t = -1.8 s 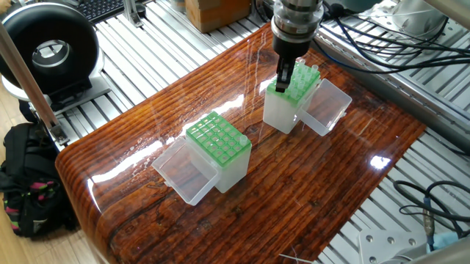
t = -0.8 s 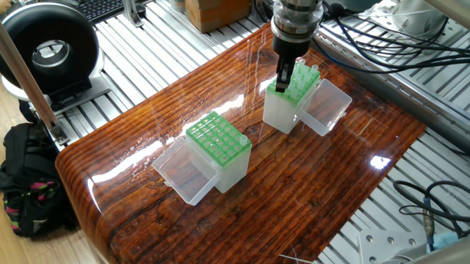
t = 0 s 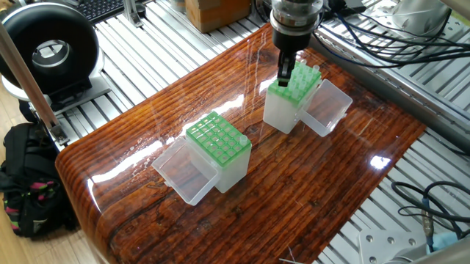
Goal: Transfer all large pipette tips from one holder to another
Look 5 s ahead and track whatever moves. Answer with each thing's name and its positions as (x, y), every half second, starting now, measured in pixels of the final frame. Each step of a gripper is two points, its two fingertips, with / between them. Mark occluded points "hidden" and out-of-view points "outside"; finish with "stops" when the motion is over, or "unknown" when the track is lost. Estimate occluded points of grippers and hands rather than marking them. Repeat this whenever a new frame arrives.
large translucent pipette tip: (280, 101) (280, 101) (280, 100) (281, 98) (281, 97) (281, 96) (280, 94) (280, 93) (280, 91) stops
gripper: (281, 87)/(282, 82) (282, 86)/(283, 81) (283, 84)/(283, 80) (283, 83)/(284, 78) (283, 81)/(284, 76) (282, 79)/(283, 75) (281, 77)/(282, 73) (280, 76)/(281, 72) (281, 74)/(282, 70) (283, 73)/(284, 68) (284, 70)/(285, 66)

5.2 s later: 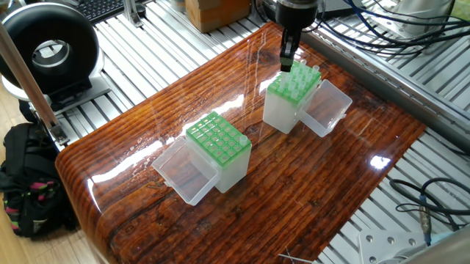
large translucent pipette tip: (282, 88) (282, 88) (282, 88) (284, 80) (286, 78) (286, 78) (286, 77) stops
gripper: (283, 72)/(284, 68) (285, 69)/(286, 65) (285, 67)/(286, 63) (285, 65)/(286, 61) (285, 63)/(286, 60) (286, 61)/(287, 57) (286, 60)/(288, 56) (286, 58)/(287, 55) stops

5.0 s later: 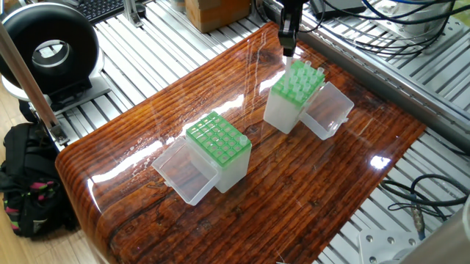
large translucent pipette tip: (287, 74) (286, 73) (286, 73) (285, 74) (284, 75) (283, 76) (280, 76) (272, 78) (258, 84) (258, 84) (239, 84)
green-topped tip holder with clear lid: (304, 102) (300, 100) (300, 100) (297, 100) (293, 98) stops
gripper: (285, 56)/(286, 52) (285, 55)/(286, 51) (285, 54)/(287, 50) (285, 54)/(287, 50) (285, 54)/(287, 50) (285, 54)/(287, 51) (282, 57)/(284, 53) (270, 59)/(274, 56) (259, 63)/(263, 60) (250, 69)/(255, 66) (242, 67)/(247, 64)

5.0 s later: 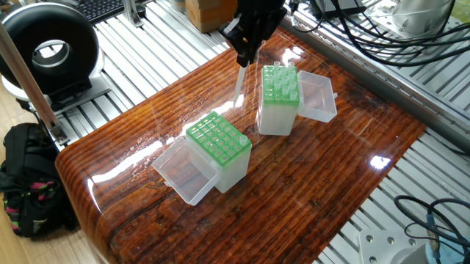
large translucent pipette tip: (239, 84) (239, 84) (239, 84) (239, 84) (239, 85) (234, 90) (224, 98) (222, 100) (222, 114) (222, 123) (222, 123)
gripper: (242, 62)/(246, 59) (245, 61)/(249, 58) (242, 61)/(247, 58) (238, 65)/(242, 61) (241, 67)/(244, 65) (248, 66)/(251, 63) (227, 76)/(231, 73) (216, 91)/(220, 88) (215, 104)/(219, 102) (227, 103)/(230, 101) (235, 103)/(237, 101)

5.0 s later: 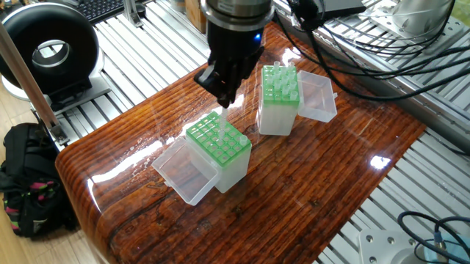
large translucent pipette tip: (222, 123) (233, 119) (233, 119) (233, 119) (233, 119) (234, 123) (234, 128) (235, 131) stops
gripper: (225, 104)/(228, 102) (234, 103)/(237, 102) (233, 101)/(236, 99) (236, 105)/(239, 103) (240, 107)/(243, 105) (237, 105)/(240, 103) (236, 107)/(239, 105) (235, 109)/(238, 107) (236, 112)/(239, 110) (235, 114)/(238, 111) (234, 116)/(239, 112)

